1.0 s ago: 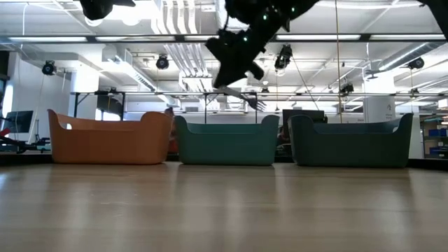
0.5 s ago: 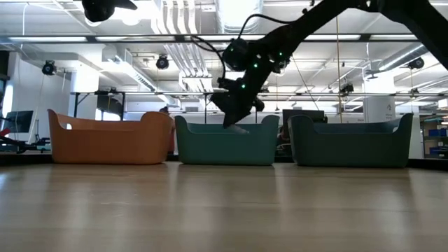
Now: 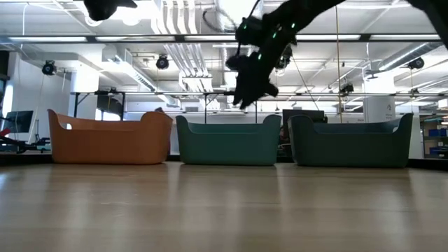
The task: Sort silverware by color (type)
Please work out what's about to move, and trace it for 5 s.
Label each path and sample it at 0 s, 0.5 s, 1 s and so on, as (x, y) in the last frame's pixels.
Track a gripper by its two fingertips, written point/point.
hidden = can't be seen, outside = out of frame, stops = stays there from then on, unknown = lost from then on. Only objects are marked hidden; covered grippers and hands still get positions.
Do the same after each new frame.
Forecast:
robot's left gripper: (138, 8)/outside (119, 20)/(113, 6) (131, 46)/(126, 32) (125, 80)/(121, 72) (126, 106)/(124, 100) (125, 117)/(124, 112) (126, 82)/(124, 75) (120, 48)/(116, 40) (117, 42)/(113, 33) (119, 48)/(116, 39) (121, 54)/(118, 46)
robot's right gripper: (235, 106)/(241, 109) (266, 65)/(269, 70) (280, 58)/(282, 67) (292, 91)/(294, 98) (312, 125)/(315, 130) (320, 136)/(323, 141) (317, 79)/(318, 87) (334, 95)/(335, 102) (344, 112)/(345, 118) stops

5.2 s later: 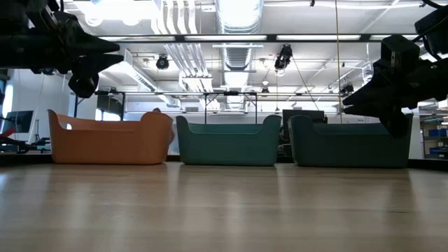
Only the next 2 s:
robot's left gripper: (122, 56)/(119, 48) (123, 60)/(120, 52) (123, 63)/(120, 55) (124, 66)/(121, 58) (124, 68)/(122, 61)

